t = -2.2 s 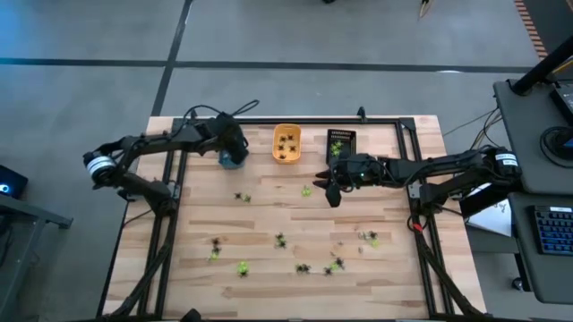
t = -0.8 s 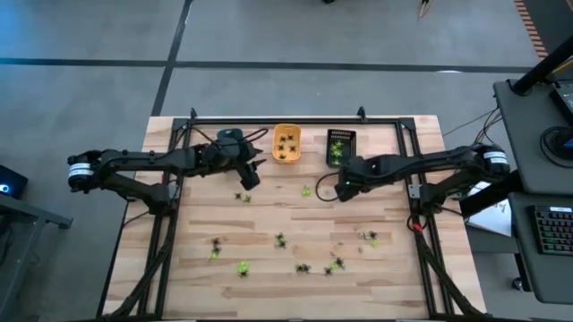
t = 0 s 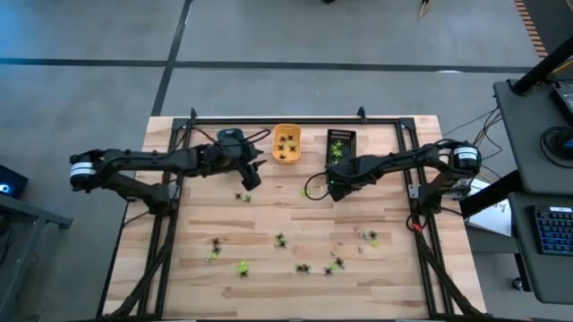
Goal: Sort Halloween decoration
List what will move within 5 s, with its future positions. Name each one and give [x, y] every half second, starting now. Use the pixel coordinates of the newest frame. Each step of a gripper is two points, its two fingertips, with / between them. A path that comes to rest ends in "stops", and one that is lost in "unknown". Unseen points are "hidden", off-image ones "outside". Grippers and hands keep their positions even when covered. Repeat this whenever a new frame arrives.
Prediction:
robot's left gripper: [263, 153]/[265, 160] [264, 154]/[266, 161] [264, 153]/[267, 160] [264, 153]/[267, 160] [265, 153]/[268, 160] [265, 154]/[268, 160] [274, 169]/[276, 176] [296, 189]/[296, 190] [318, 199]/[318, 199] [328, 207]/[328, 207] [329, 210]/[329, 210]
robot's right gripper: [346, 186]/[352, 183] [344, 187]/[350, 183] [343, 185]/[344, 184] [342, 184]/[342, 184] [340, 186]/[340, 186] [334, 194]/[334, 194] [333, 204]/[334, 204] [345, 209]/[346, 209] [340, 208]/[340, 208] stops

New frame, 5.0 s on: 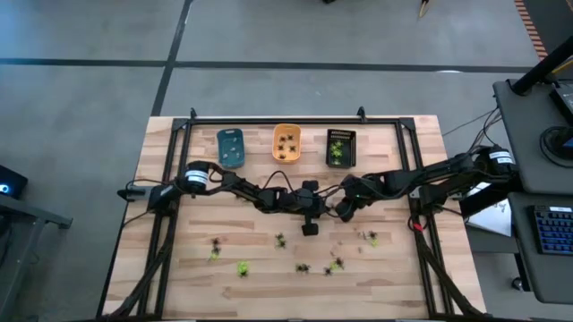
robot's left gripper: [329, 210]/[329, 210] [328, 209]/[328, 209] [328, 209]/[328, 209] [328, 209]/[328, 209] [328, 209]/[328, 209] [318, 204]/[318, 204] [330, 212]/[330, 212] [329, 208]/[329, 208] [327, 209]/[327, 209] [329, 211]/[329, 211] [332, 212]/[332, 212]

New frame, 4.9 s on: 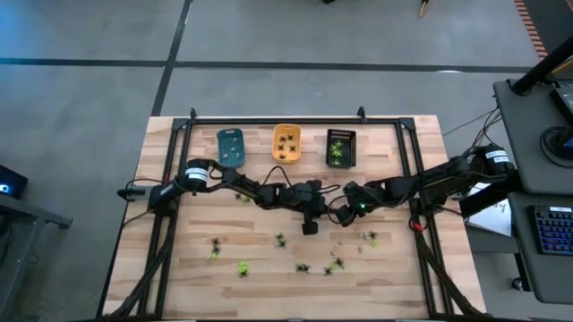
black toy spider: [331, 208] [330, 208] [329, 208] [330, 207] [332, 206] [321, 185] [308, 160] hidden hidden hidden [292, 145]
robot's left gripper: [332, 211]/[332, 211] [332, 212]/[332, 212] [331, 212]/[331, 212] [330, 212]/[330, 212] [324, 209]/[324, 209] [302, 187]/[302, 187] [268, 167]/[268, 167] [254, 163]/[254, 163] [251, 166]/[251, 166] [249, 169]/[249, 169] [238, 188]/[239, 193]
robot's right gripper: [339, 217]/[343, 214] [337, 213]/[341, 210] [333, 214]/[337, 211] [334, 212]/[335, 212] [334, 209]/[334, 209] [320, 194]/[320, 194] [308, 156]/[308, 156] [291, 141]/[291, 141] [284, 138]/[284, 137] [283, 140]/[285, 138] [289, 151]/[291, 148]

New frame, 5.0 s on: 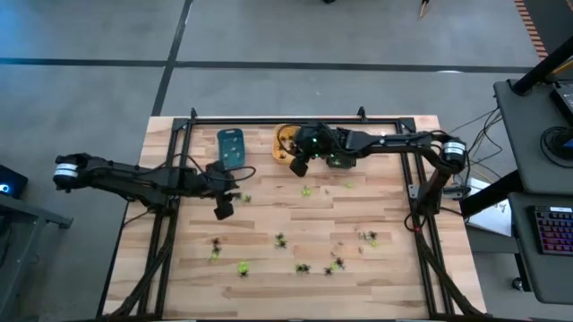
black toy spider: [238, 196] [238, 196] [238, 196] [238, 196] hidden hidden hidden [293, 148] hidden hidden [290, 148]
robot's left gripper: [238, 188]/[239, 193] [235, 192]/[236, 200] [236, 192]/[237, 200] [237, 193]/[238, 198] [238, 196]/[238, 196] [245, 193]/[245, 193] [280, 166]/[280, 166] [289, 141]/[289, 141] [288, 135]/[289, 136] [285, 134]/[287, 140] [282, 146]/[284, 151]
robot's right gripper: [289, 151]/[291, 148] [303, 159]/[305, 156] [306, 161]/[308, 157] [307, 162]/[308, 158] [306, 164]/[308, 160] [307, 168]/[308, 164] [310, 176]/[311, 171] [311, 179]/[312, 175] [312, 179]/[313, 175] [313, 180]/[314, 176] [314, 184]/[316, 180]

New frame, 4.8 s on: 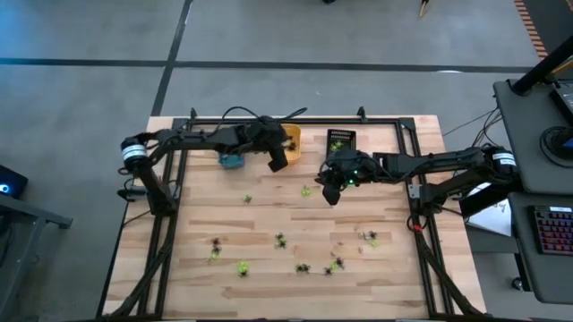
robot's left gripper: [284, 141]/[286, 146] [280, 150]/[282, 156] [270, 151]/[272, 156] [271, 151]/[273, 157] [271, 151]/[273, 157] [271, 151]/[273, 157] [271, 151]/[273, 157] [259, 144]/[260, 149] [248, 141]/[250, 146] [243, 141]/[245, 146] [243, 142]/[245, 148]
robot's right gripper: [315, 181]/[317, 177] [319, 188]/[321, 186] [326, 192]/[328, 189] [326, 192]/[329, 188] [325, 193]/[328, 189] [326, 192]/[326, 192] [319, 187]/[319, 187] [277, 172]/[277, 171] [248, 149]/[248, 149] [233, 145]/[233, 145] [233, 149]/[235, 145]

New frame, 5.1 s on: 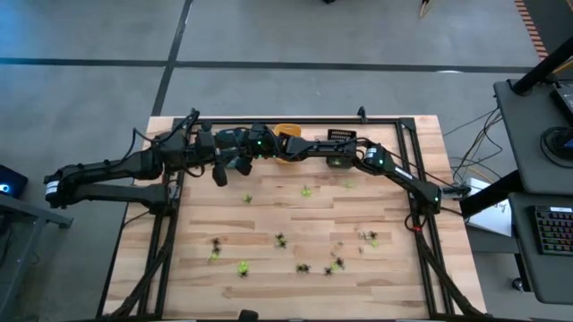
robot's left gripper: [243, 143]/[245, 148] [242, 153]/[244, 158] [246, 179]/[247, 183] [236, 196]/[238, 200] [240, 196]/[243, 199] [237, 197]/[240, 205] [240, 194]/[243, 203] [243, 197]/[246, 205] [243, 198]/[244, 200] [245, 200]/[245, 200] [250, 198]/[250, 198]
robot's right gripper: [233, 150]/[235, 145] [252, 161]/[254, 153] [274, 178]/[275, 170] [296, 189]/[296, 181] [298, 191]/[299, 184] stops

